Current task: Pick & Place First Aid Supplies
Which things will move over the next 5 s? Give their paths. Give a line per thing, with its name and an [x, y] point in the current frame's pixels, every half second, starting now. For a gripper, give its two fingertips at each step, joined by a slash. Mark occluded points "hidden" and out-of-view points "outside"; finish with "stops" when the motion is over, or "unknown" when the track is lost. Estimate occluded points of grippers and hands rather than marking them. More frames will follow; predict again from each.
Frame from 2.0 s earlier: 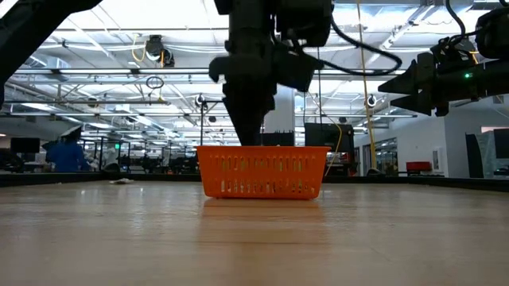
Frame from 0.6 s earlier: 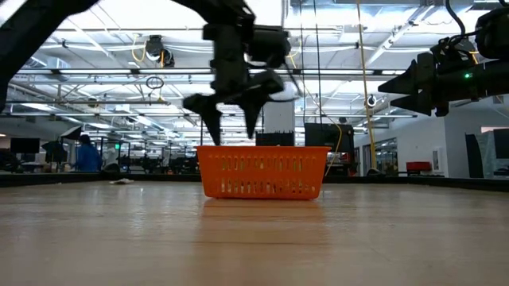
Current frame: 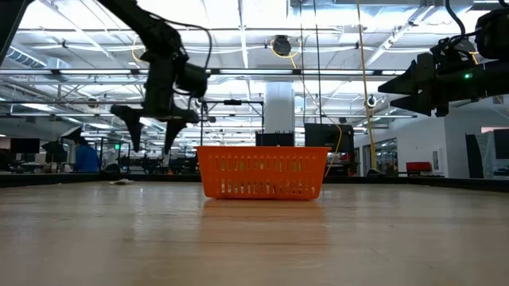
flat white packet: [122, 182] [122, 182] [122, 182] [127, 177] [131, 173] [136, 160] [153, 145] [189, 144] [224, 142] [246, 145] [247, 154]
robot's left gripper: [136, 152]/[164, 155] [111, 164]/[141, 170] [99, 180]/[127, 186] [110, 187]/[134, 190] [124, 189]/[125, 189] [129, 164]/[129, 164] [151, 145]/[151, 145] [211, 131]/[211, 131] [232, 122]/[232, 122] [236, 165]/[236, 165] [242, 165]/[236, 161]

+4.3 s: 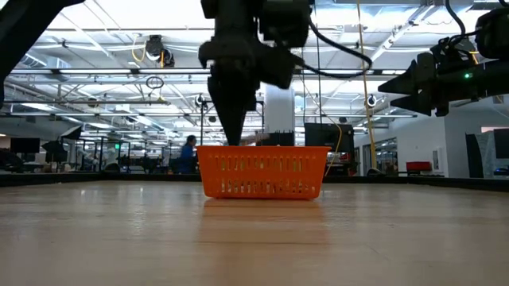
flat white packet: [246, 141] [246, 150] [247, 159] [247, 164] stops
robot's left gripper: [235, 146]/[235, 146] [238, 168]/[236, 167] [256, 127]/[255, 118] [268, 76]/[270, 71] [205, 70]/[206, 71] [156, 89]/[159, 90] [143, 86]/[147, 87] [133, 95]/[139, 93] stops

